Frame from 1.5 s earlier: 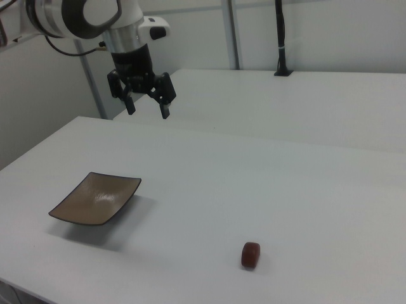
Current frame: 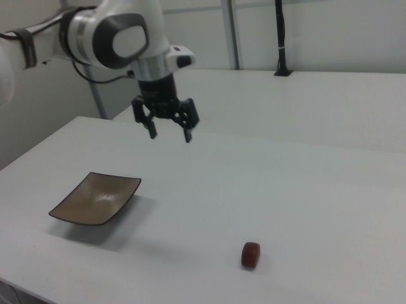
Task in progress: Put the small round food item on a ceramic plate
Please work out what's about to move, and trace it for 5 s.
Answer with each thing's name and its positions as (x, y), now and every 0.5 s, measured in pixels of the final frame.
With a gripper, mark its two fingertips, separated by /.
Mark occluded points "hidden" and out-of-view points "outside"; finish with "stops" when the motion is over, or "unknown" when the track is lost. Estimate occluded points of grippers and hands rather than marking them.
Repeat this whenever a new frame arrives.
small reddish-brown food item: (251, 255) (251, 255) (251, 255) (251, 255) (251, 255) (249, 255) (247, 256) (229, 227) (203, 184) (171, 157) (132, 144)
gripper: (189, 141)/(157, 138) (222, 163)/(188, 160) (240, 188)/(207, 184) (257, 222)/(225, 217) (269, 247)/(236, 245) (266, 256)/(239, 254) (258, 258)/(249, 258) (247, 244)/(241, 243) (218, 193)/(211, 192) (179, 153)/(172, 152) (142, 144)/(135, 143)

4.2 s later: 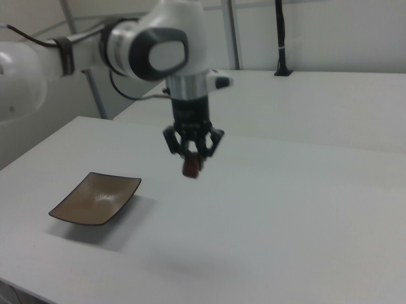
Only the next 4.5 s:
small reddish-brown food item: (192, 165) (153, 151) (114, 138) (97, 151) (92, 170) (94, 188) (96, 193) (99, 198) (101, 201) (101, 201)
gripper: (201, 169)/(193, 168) (165, 148)/(158, 148) (125, 142)/(118, 141) (105, 150)/(99, 149) (97, 174)/(92, 173) (103, 192)/(97, 190) (106, 200)/(99, 198) (113, 196)/(92, 190) (114, 148)/(93, 141) (139, 124)/(113, 118)

